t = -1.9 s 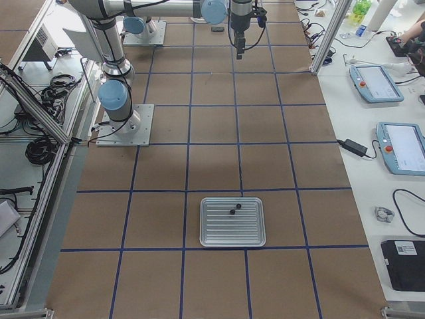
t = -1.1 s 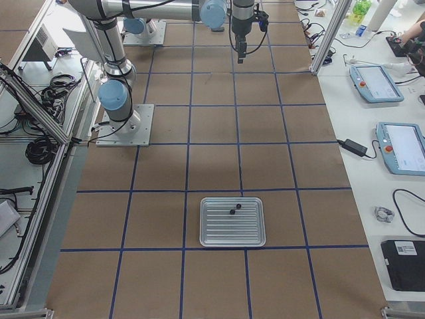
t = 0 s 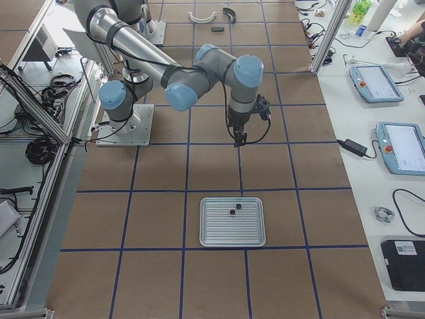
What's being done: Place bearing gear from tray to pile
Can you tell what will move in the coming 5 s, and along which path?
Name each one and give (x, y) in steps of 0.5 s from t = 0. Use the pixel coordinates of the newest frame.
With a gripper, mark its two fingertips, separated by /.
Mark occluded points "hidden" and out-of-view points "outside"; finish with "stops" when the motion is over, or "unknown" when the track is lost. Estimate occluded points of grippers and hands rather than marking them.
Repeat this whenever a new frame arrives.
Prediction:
small black bearing gear: (232, 212) hidden hidden hidden hidden hidden hidden hidden hidden hidden (250, 99)
robot's right gripper: (232, 124)/(237, 143) (227, 177)/(236, 197) (226, 197)/(235, 216) (227, 201)/(235, 220) (228, 203)/(234, 219) (228, 206)/(232, 218) (228, 212)/(229, 216) (229, 210)/(230, 215) (239, 186)/(240, 190) (251, 135)/(252, 139) (246, 90)/(246, 93)

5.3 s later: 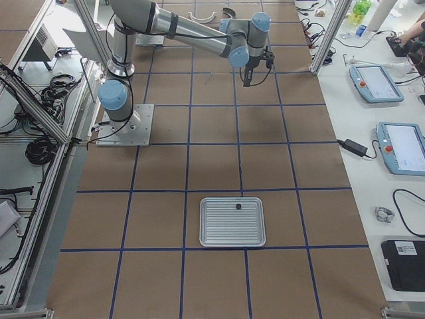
small black bearing gear: (246, 85) (236, 77) (226, 69) (226, 69) hidden hidden hidden hidden (227, 69) (231, 62) (236, 55)
robot's left gripper: outside outside outside outside/(230, 3) (231, 24)/(233, 33) (229, 48)/(231, 58) (224, 61)/(225, 71) (225, 66)/(225, 74) (226, 68)/(227, 74) (229, 68)/(229, 71) (235, 55)/(235, 58)
robot's right gripper: (238, 72)/(238, 74) (228, 64)/(227, 66) (226, 64)/(224, 68) (236, 67)/(235, 78) (248, 93)/(249, 106) (247, 122)/(251, 138) (240, 154)/(247, 171) (234, 181)/(243, 199) (234, 199)/(244, 218) (234, 200)/(243, 217) (235, 202)/(241, 215)

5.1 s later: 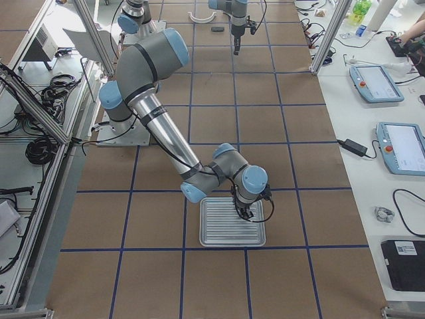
small black bearing gear: (236, 54) (235, 41) (233, 25) hidden hidden hidden hidden hidden hidden hidden hidden
small black bearing gear: hidden hidden hidden hidden (241, 143) (237, 118) (233, 90) (229, 72) (225, 68) (222, 65) (222, 64)
robot's left gripper: (235, 53)/(235, 55) (235, 34)/(235, 36) (229, 20)/(229, 22) (220, 23)/(220, 25) (220, 23)/(219, 26) (224, 15)/(223, 22) outside/(229, 7) outside outside outside outside
robot's right gripper: (235, 202)/(241, 215) (236, 205)/(239, 212) (237, 206)/(239, 212) (241, 191)/(243, 196) (240, 143)/(241, 147) (234, 102)/(234, 106) (231, 76)/(230, 80) (226, 66)/(226, 69) (221, 61)/(221, 64) (221, 60)/(220, 67) (227, 58)/(226, 69)

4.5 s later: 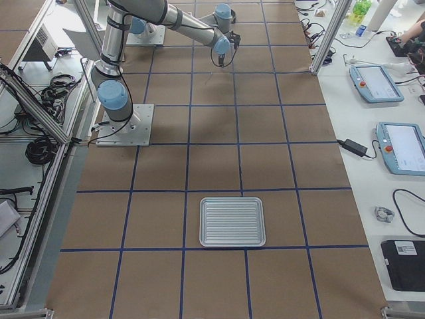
robot's left gripper: outside outside outside/(218, 2) (224, 21)/(222, 30) (221, 43)/(219, 53) (220, 56)/(219, 66) (221, 59)/(220, 68) (221, 64)/(221, 67) (224, 59)/(224, 62) (226, 41)/(226, 43) (222, 25)/(221, 27)
robot's right gripper: (221, 60)/(220, 67) (227, 58)/(226, 70) (230, 62)/(232, 76) (219, 45)/(221, 59) (232, 43)/(235, 56) (233, 45)/(236, 57) (233, 41)/(236, 54) (231, 41)/(234, 54) stops

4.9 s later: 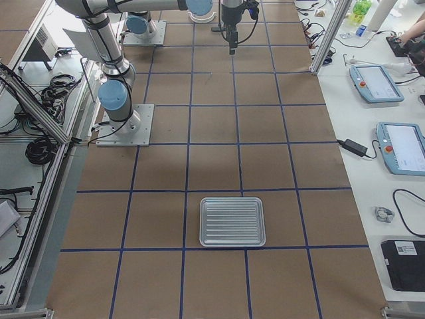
robot's left gripper: (223, 26)/(223, 29) (216, 21)/(215, 23) (210, 24)/(209, 26) (211, 22)/(209, 26) (218, 13)/(214, 20) (225, 7)/(223, 15) outside/(225, 7) outside stops
robot's right gripper: (229, 42)/(232, 54) (229, 42)/(232, 54) (229, 42)/(232, 54) (230, 42)/(233, 54) (230, 41)/(233, 54) (229, 41)/(233, 54) (226, 43)/(229, 55) (219, 48)/(221, 61) (219, 50)/(222, 62) (222, 48)/(224, 61) (229, 44)/(232, 57)

